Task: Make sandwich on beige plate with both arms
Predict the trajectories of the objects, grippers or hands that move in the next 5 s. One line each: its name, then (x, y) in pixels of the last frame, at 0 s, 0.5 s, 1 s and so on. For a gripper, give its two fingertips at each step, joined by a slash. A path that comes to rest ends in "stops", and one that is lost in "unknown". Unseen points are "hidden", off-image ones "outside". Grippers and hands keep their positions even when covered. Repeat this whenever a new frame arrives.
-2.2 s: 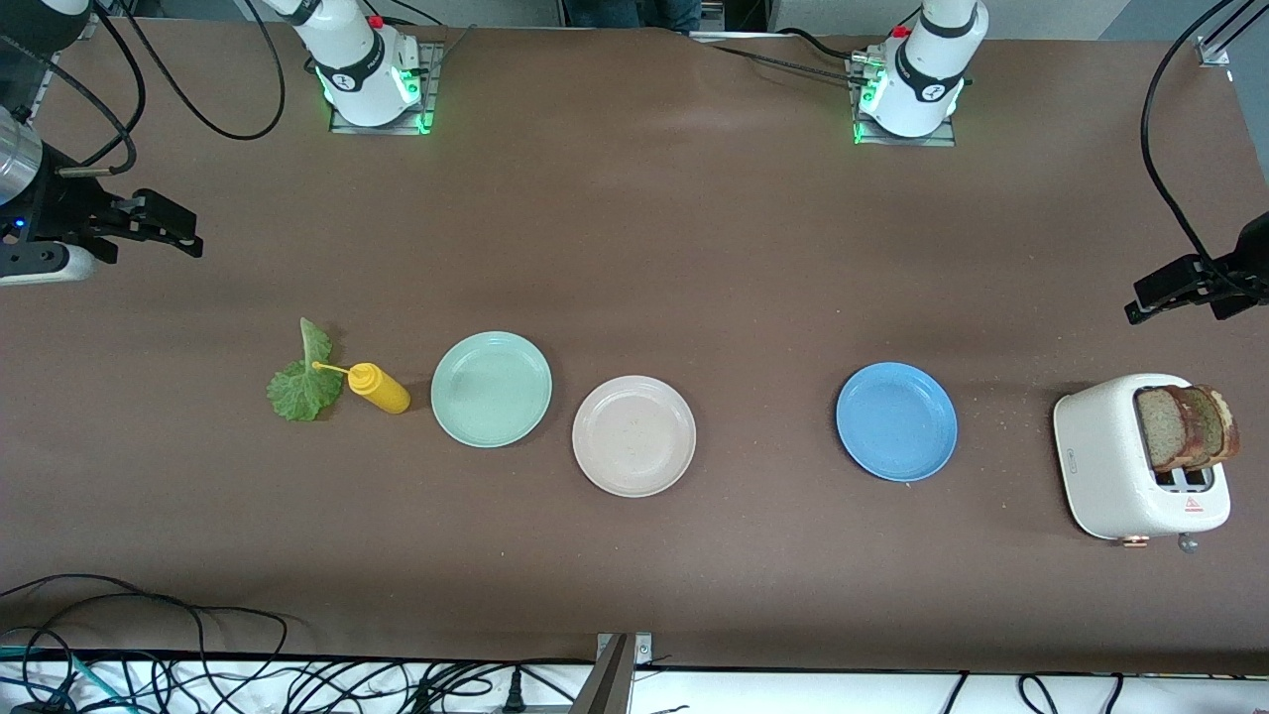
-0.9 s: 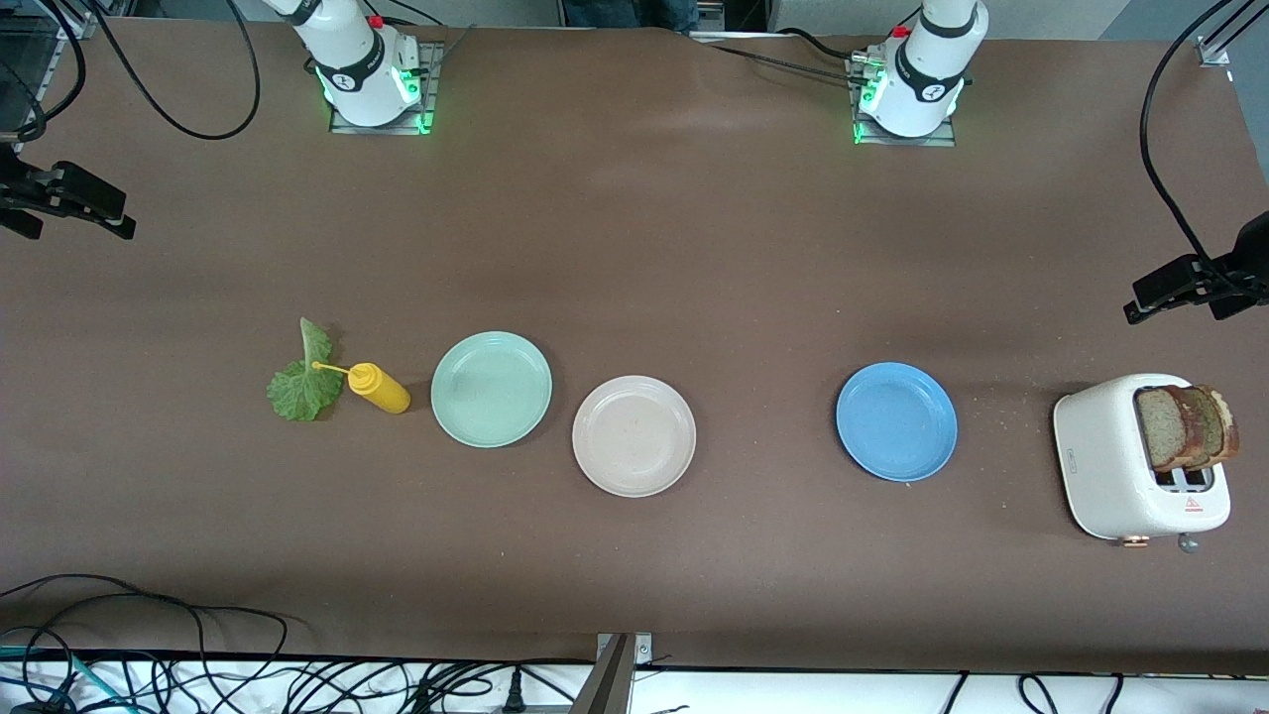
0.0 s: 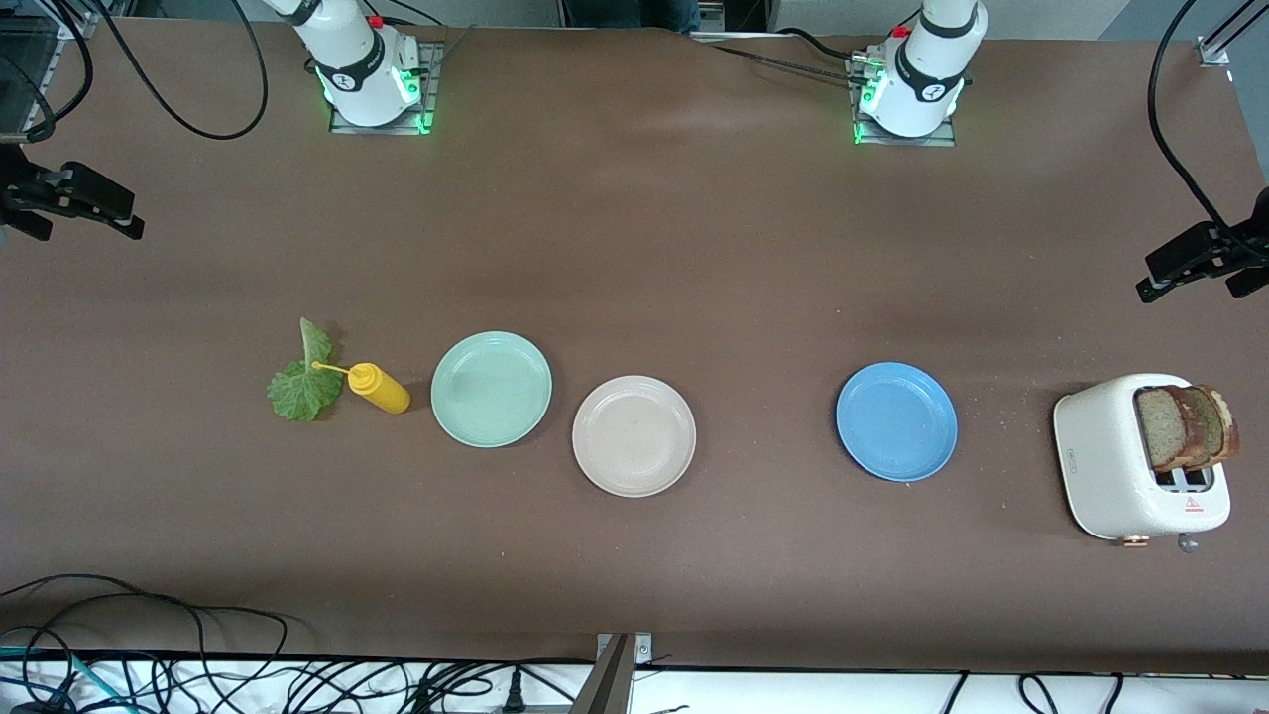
robot's left gripper: (1143, 294)/(1226, 290) (1134, 297)/(1216, 292) (1131, 303)/(1211, 297) (1128, 299)/(1207, 294) (1128, 299)/(1207, 293) (1126, 296)/(1205, 291) (1125, 295)/(1204, 289) (1123, 291)/(1201, 286) (1124, 291)/(1203, 285) (1128, 291)/(1206, 285) (1171, 288)/(1250, 283)

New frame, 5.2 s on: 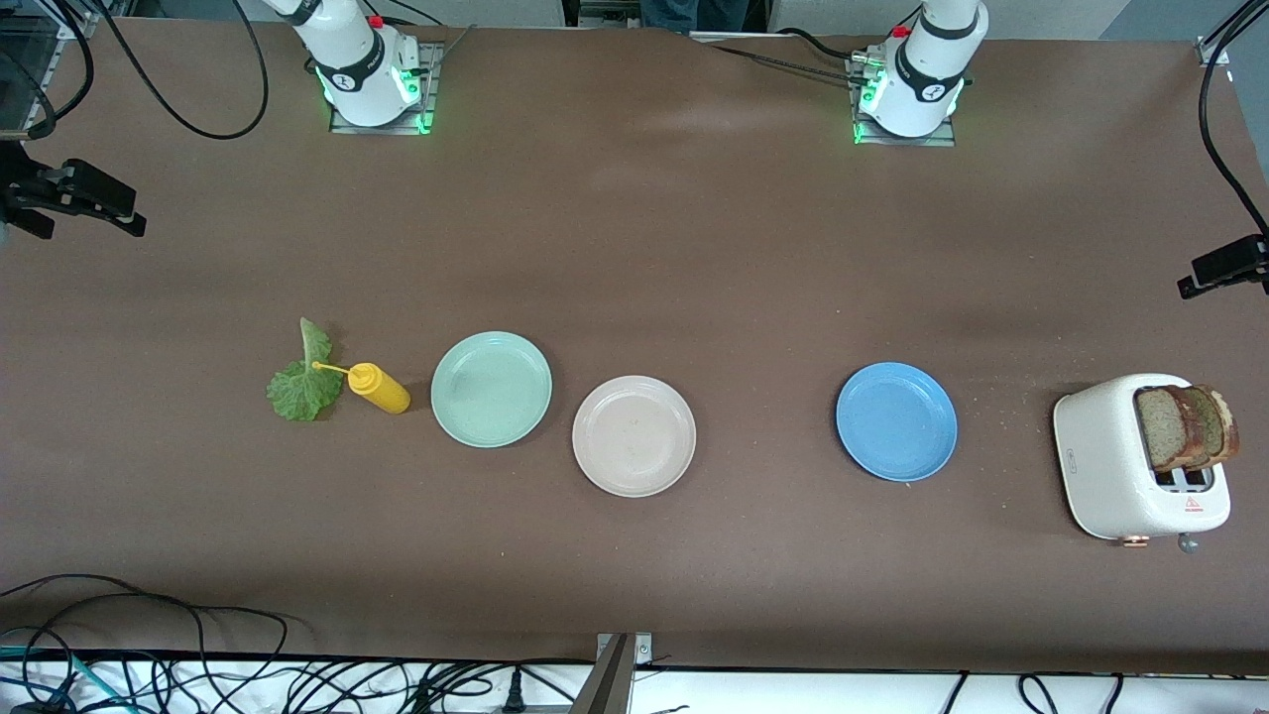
bread slice: (1172, 426) (1172, 426) (1172, 426) (1172, 426) (1172, 426) (1172, 426) (1185, 426) (1215, 425) (1039, 431) (842, 438) (684, 451)
robot's left gripper: (1183, 291)/(1262, 287) (1190, 348)/(1262, 347) (1169, 402)/(1236, 404) (1150, 416)/(1215, 419) (1148, 419)/(1211, 423) (1160, 422)/(1184, 423) (1197, 430)/(1203, 430) (1249, 411)/(1257, 412) (1093, 403)/(1099, 401) (857, 426)/(861, 423) (692, 442)/(695, 440)

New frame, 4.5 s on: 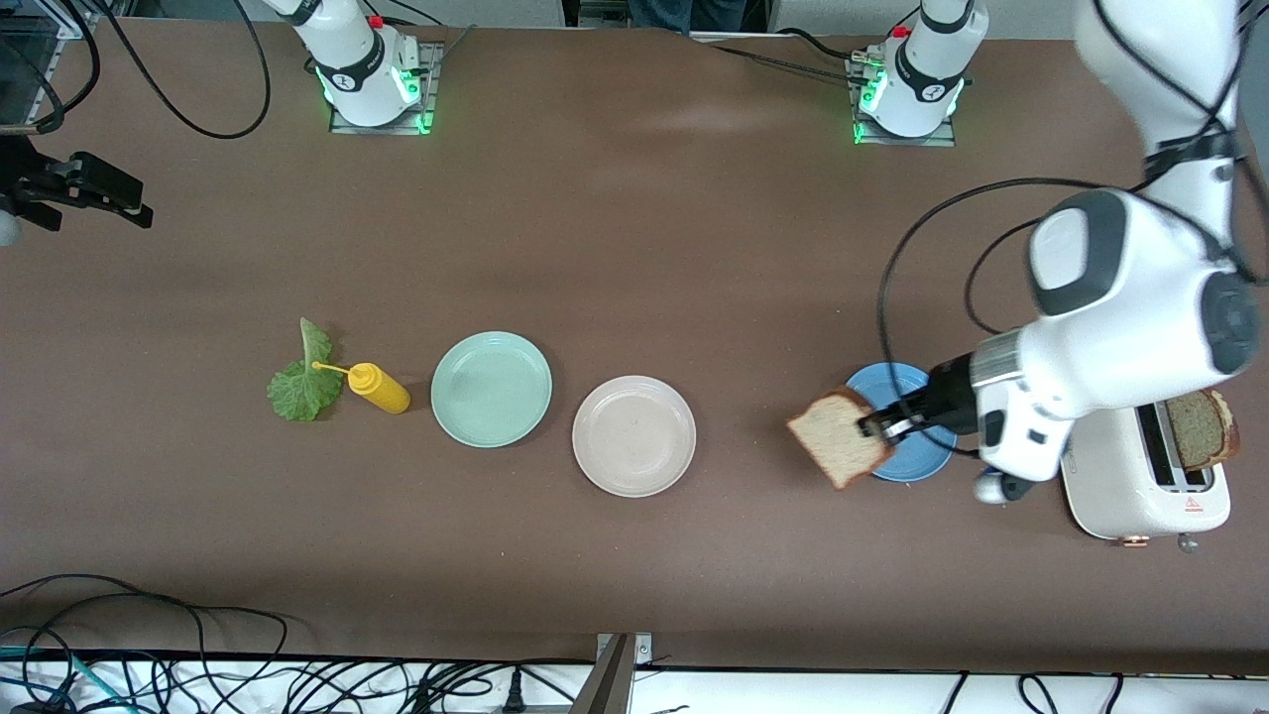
bread slice: (841, 438) (683, 451) (624, 425) (621, 432) (619, 430) (629, 430) (634, 430) stops
robot's left gripper: (856, 426)/(860, 423) (691, 442)/(695, 440) (630, 412)/(633, 410) (627, 421)/(631, 419) (623, 421)/(629, 417) (623, 438)/(657, 417) (659, 435)/(701, 409) (756, 447)/(803, 419) (953, 426)/(1008, 395) (1087, 338)/(1167, 318) (1090, 346)/(1163, 335)
robot's right gripper: (60, 222)/(145, 220) (60, 222)/(145, 219) (59, 221)/(144, 219) (59, 223)/(144, 221) (60, 225)/(144, 223) (70, 226)/(153, 224) (113, 243)/(191, 239) (155, 276)/(222, 274) (211, 320)/(269, 318) (250, 337)/(302, 337) (283, 349)/(317, 348)

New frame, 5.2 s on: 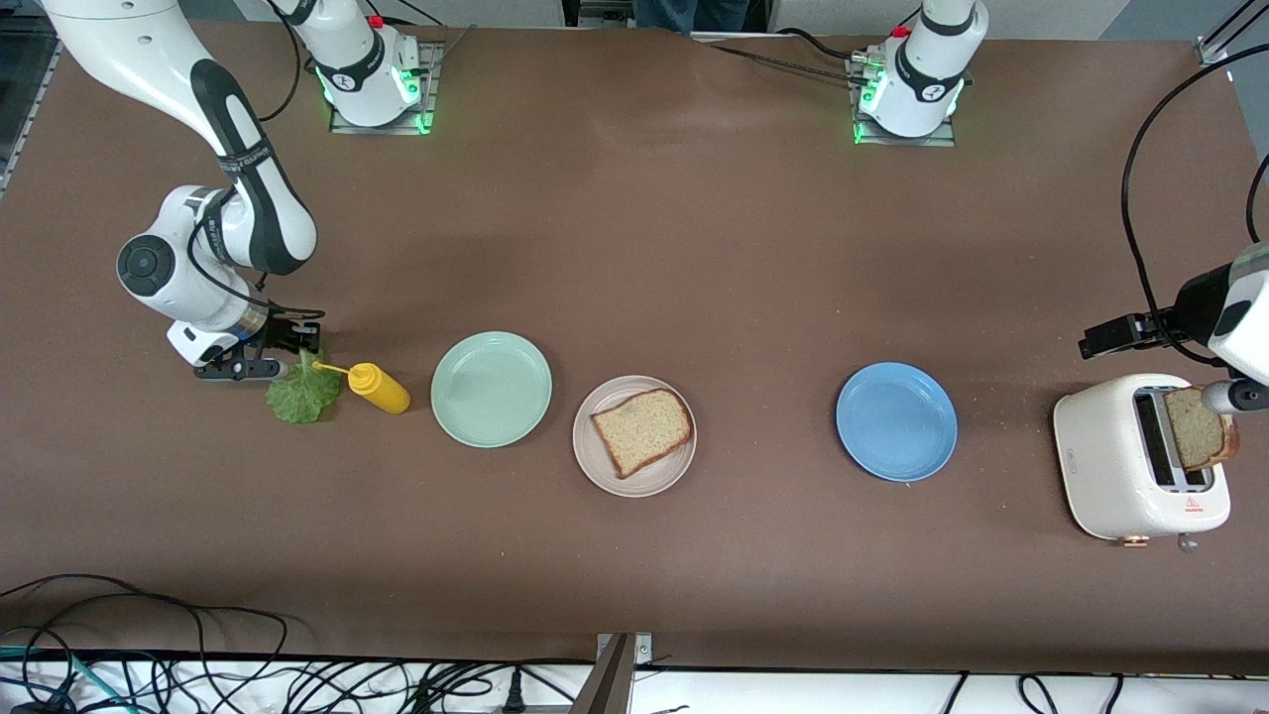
green lettuce leaf: (305, 379) (275, 377) (245, 375) (345, 395) (461, 418) (576, 440) (616, 446) (629, 444) stops
robot's left gripper: (1084, 349)/(1157, 338) (1081, 351)/(1154, 340) (1081, 352)/(1154, 342) (1084, 353)/(1156, 342) (1084, 353)/(1157, 342) (1083, 354)/(1156, 343) (1083, 354)/(1155, 343) (1082, 355)/(1154, 344) (1087, 356)/(1160, 345) (1114, 354)/(1189, 345) (1205, 344)/outside
robot's right gripper: (291, 350)/(312, 350) (291, 356)/(293, 356) (243, 335)/(245, 335) (322, 329)/(325, 330) (465, 367)/(467, 368) (606, 409)/(608, 410) (641, 418)/(647, 420) (601, 386)/(643, 406) (458, 363)/(522, 373) (308, 363)/(378, 351) (225, 370)/(283, 338)

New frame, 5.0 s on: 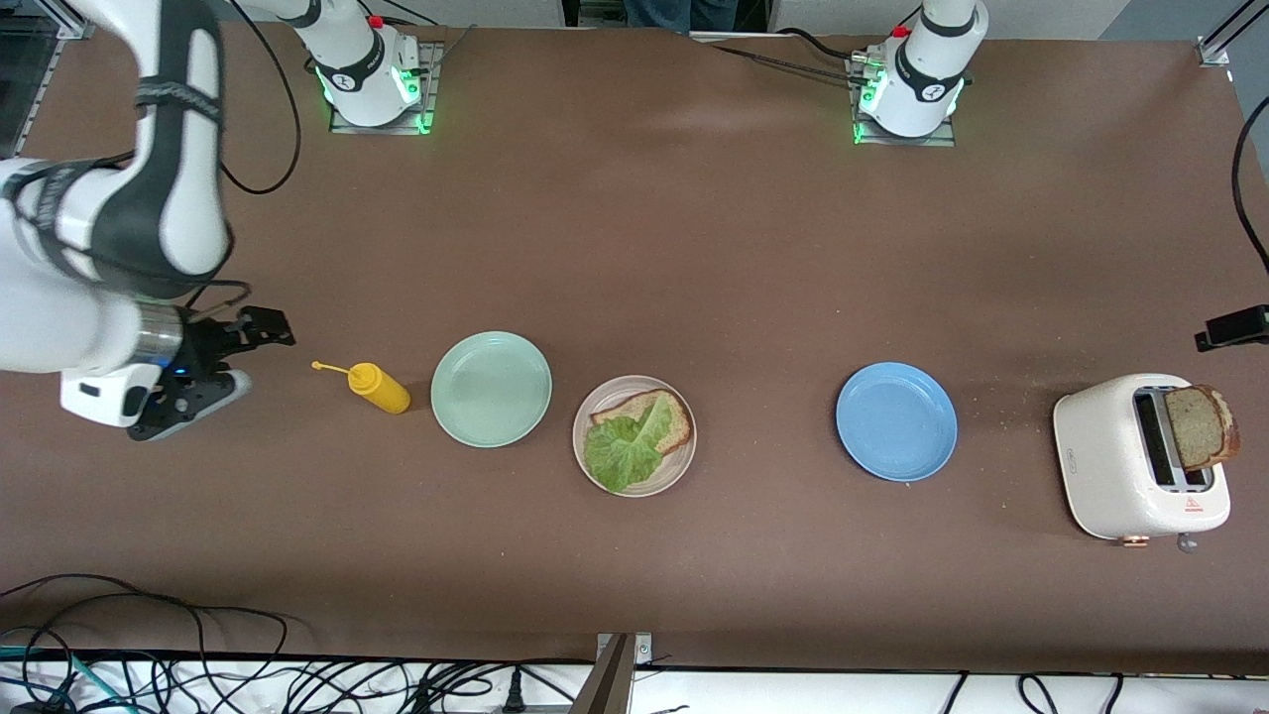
yellow mustard bottle: (377, 387) (377, 387) (377, 387) (377, 387) (377, 387) (373, 393) (366, 403) (360, 414) (375, 427) (422, 429) (464, 416)
robot's left gripper: (1202, 344)/outside (1207, 377)/outside (1211, 391)/outside (1195, 419)/(1263, 416) stops
robot's right gripper: (228, 370)/(286, 339) (231, 374)/(260, 327) (269, 392)/(282, 336) (315, 415)/(326, 358) (362, 420)/(372, 366) (380, 416)/(389, 369) (388, 404)/(390, 391) (377, 411)/(379, 403) (373, 424)/(375, 419) (407, 431)/(409, 426) (446, 418)/(448, 413)

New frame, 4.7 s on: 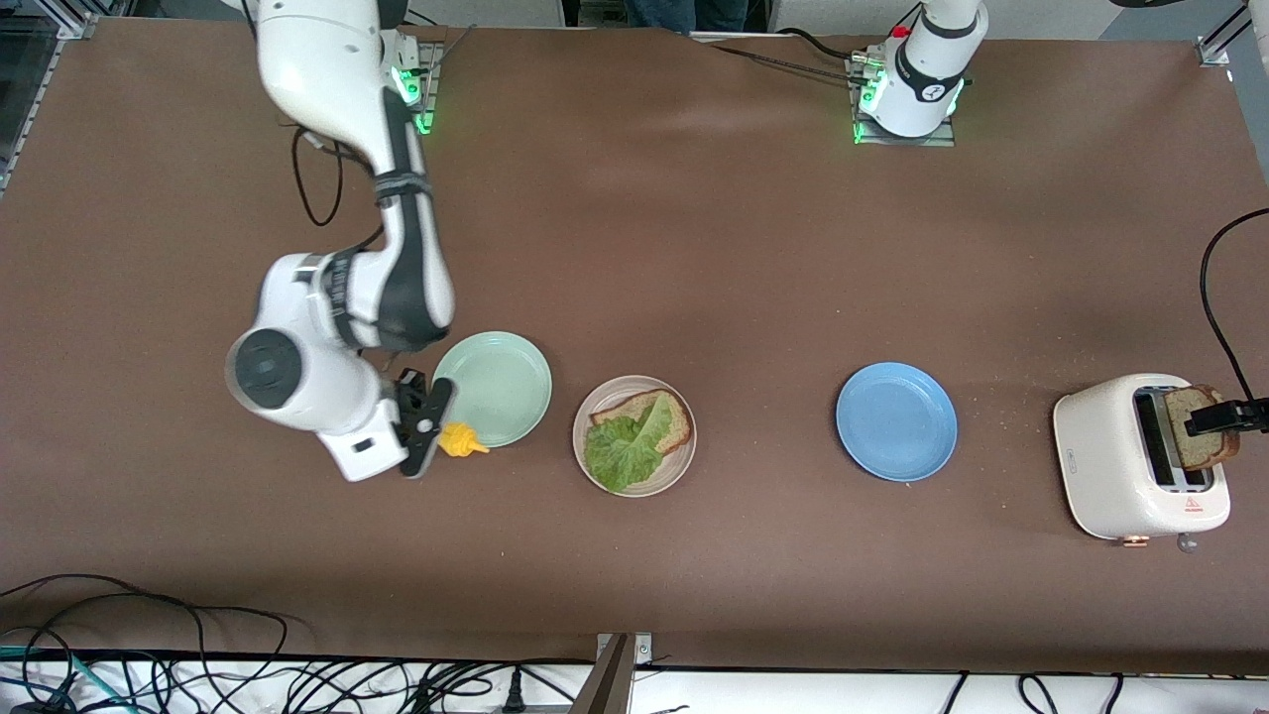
bread slice: (1202, 426) (1202, 426) (1202, 426) (1202, 426) (1202, 426) (1207, 429) (1213, 431) (1225, 407) (1094, 399) (904, 414) (737, 459)
yellow mustard bottle: (442, 428) (478, 408) (510, 395) (523, 395) (492, 410) (444, 400) (390, 384) (371, 369) (379, 367) stops
robot's left gripper: (1191, 429)/(1260, 425) (1191, 429)/(1259, 425) (1191, 429)/(1259, 425) (1190, 429)/(1259, 426) (1195, 430)/(1242, 428) (1208, 431)/(1217, 430) (1220, 435)/(1229, 435) (1265, 409)/outside (1166, 397)/(1172, 395) (918, 417)/(922, 413) (752, 456)/(756, 453)
robot's right gripper: (417, 430)/(419, 424) (464, 411)/(466, 406) (504, 394)/(504, 389) (514, 398)/(515, 393) (471, 418)/(473, 412) (440, 419)/(440, 414) (395, 396)/(395, 391) (374, 370)/(373, 366) (392, 372)/(392, 366) (381, 396)/(377, 356) (302, 414)/(304, 360)

